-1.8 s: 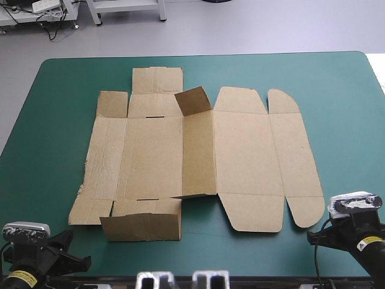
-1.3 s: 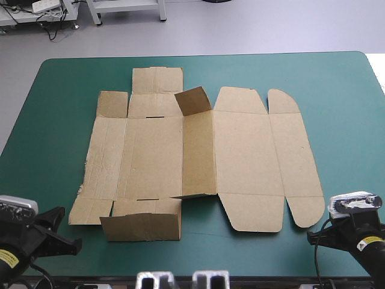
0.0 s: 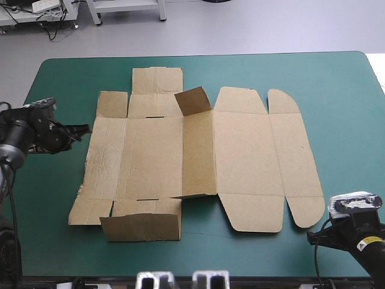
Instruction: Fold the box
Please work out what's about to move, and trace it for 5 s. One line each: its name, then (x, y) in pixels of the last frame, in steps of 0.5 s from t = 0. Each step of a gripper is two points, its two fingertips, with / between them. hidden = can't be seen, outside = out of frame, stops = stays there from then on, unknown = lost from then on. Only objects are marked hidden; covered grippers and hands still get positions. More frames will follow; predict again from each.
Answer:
brown cardboard box: (197, 157) (197, 157) (197, 157) (197, 157) (198, 157) (199, 156) (204, 160) (209, 167) (215, 174) stops
left gripper: (81, 138)/(79, 141) (64, 146)/(62, 150) (72, 150)/(58, 158) (86, 158)/(70, 168) (99, 161)/(85, 171) (111, 163)/(104, 170) (130, 149)/(128, 153) (154, 122)/(153, 125) (178, 94)/(178, 98) (184, 94)/(184, 97) (185, 99)/(185, 103)
right gripper: (333, 219)/(336, 218) (333, 219)/(336, 218) (333, 219)/(336, 218) (333, 219)/(336, 218) (333, 219)/(337, 218) (333, 219)/(337, 217) (333, 218)/(337, 217) (333, 218)/(337, 217) (333, 218)/(337, 217) (336, 199)/(340, 198) (339, 176)/(343, 174)

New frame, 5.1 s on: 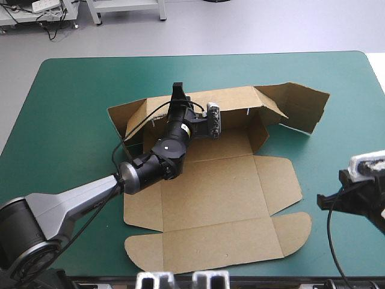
brown cardboard box: (214, 176) (214, 176) (214, 176) (213, 177) (212, 177) (212, 178) (212, 178) (211, 181) stops
right gripper: (340, 172)/(343, 170) (316, 125)/(319, 125) (292, 78)/(295, 79) (283, 82)/(286, 84) (278, 99)/(281, 101) (281, 108)/(283, 110) (283, 110)/(286, 112) (282, 115)/(285, 117) (275, 129)/(277, 131) (270, 136)/(272, 139) (267, 141)/(268, 144)

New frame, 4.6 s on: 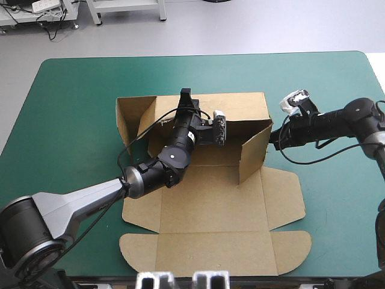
brown cardboard box: (209, 183) (209, 183) (208, 183) (207, 184) (205, 184) (211, 183) (215, 183) (215, 183) (219, 182) (221, 186) (222, 190)
left gripper: (191, 104)/(191, 108) (191, 104)/(191, 108) (190, 104)/(191, 108) (190, 104)/(190, 108) (190, 104)/(190, 108) (190, 103)/(191, 107) (193, 99)/(191, 115) (197, 96)/(195, 125) (190, 85)/(196, 117) (139, 73)/(145, 94) (86, 60)/(91, 71)
right gripper: (269, 138)/(271, 141) (267, 142)/(268, 145) (263, 142)/(268, 142) (259, 141)/(268, 139) (255, 140)/(268, 136) (256, 131)/(269, 131) (257, 125)/(266, 127) (257, 125)/(265, 126) (260, 123)/(267, 124) (264, 127)/(271, 127) (269, 130)/(275, 131)

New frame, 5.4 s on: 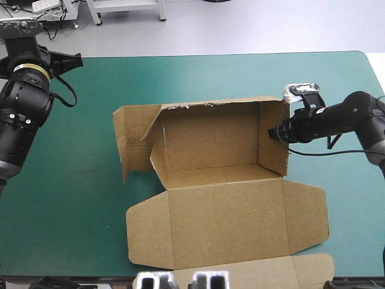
brown cardboard box: (224, 193) (225, 188) (225, 184) (225, 182) (225, 182) (231, 186) (224, 176) (199, 145) (187, 112) (196, 96) (207, 102)
left gripper: (42, 50)/(46, 51) (68, 70)/(72, 72) (81, 86)/(85, 87) (84, 97)/(87, 99) (83, 106)/(86, 108) (79, 104)/(82, 105) (66, 97)/(66, 99) (57, 89)/(55, 92) (82, 75)/(81, 78) (114, 66)/(114, 69) (128, 67)/(128, 71)
right gripper: (273, 134)/(279, 134) (271, 128)/(276, 129) (273, 110)/(284, 113) (279, 103)/(294, 108) (274, 116)/(287, 118) (265, 123)/(273, 123) (260, 110)/(266, 110) (256, 79)/(262, 81) (258, 46)/(264, 49) (264, 38)/(269, 41) (262, 43)/(268, 46)

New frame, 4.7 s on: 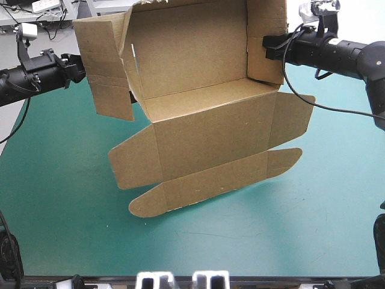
brown cardboard box: (200, 98) (211, 105) (216, 104) (209, 107) (203, 126) (206, 161) (205, 177) (204, 185) (199, 188) stops
left gripper: (118, 64)/(118, 68) (134, 69)/(134, 73) (148, 76)/(146, 82) (145, 73)/(138, 79) (147, 78)/(137, 83) (150, 102)/(144, 105) (153, 116)/(148, 117) (156, 126)/(151, 126) (165, 126)/(148, 123) (168, 122)/(144, 117) (143, 78)/(126, 83)
right gripper: (263, 42)/(268, 44) (262, 44)/(267, 47) (263, 47)/(269, 49) (258, 51)/(263, 53) (251, 65)/(256, 66) (255, 94)/(260, 95) (251, 112)/(256, 112) (245, 125)/(250, 125) (244, 129)/(257, 128) (247, 116)/(263, 114) (252, 94)/(269, 93)

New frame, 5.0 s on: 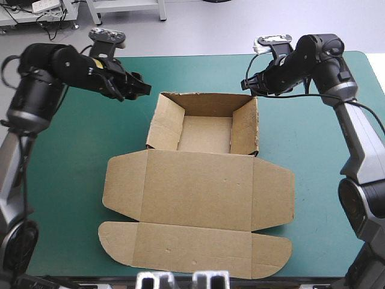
brown cardboard box: (199, 188) (238, 180) (278, 172) (317, 164) (321, 168) stops
left gripper: (142, 76)/(125, 82) (120, 110)/(110, 116) (98, 144)/(95, 149) (76, 178)/(79, 182) (76, 178)/(79, 182) (72, 172)/(75, 175) (67, 164)/(70, 167) (71, 180)/(75, 183) (77, 199)/(80, 202) (82, 219)/(86, 221) (83, 222)/(87, 224)
right gripper: (252, 93)/(269, 92) (294, 98)/(307, 97) (337, 102)/(346, 102) (379, 107)/(384, 107) (369, 129)/(382, 130) outside outside outside outside (325, 233)/(330, 231) (326, 237)/(331, 236)

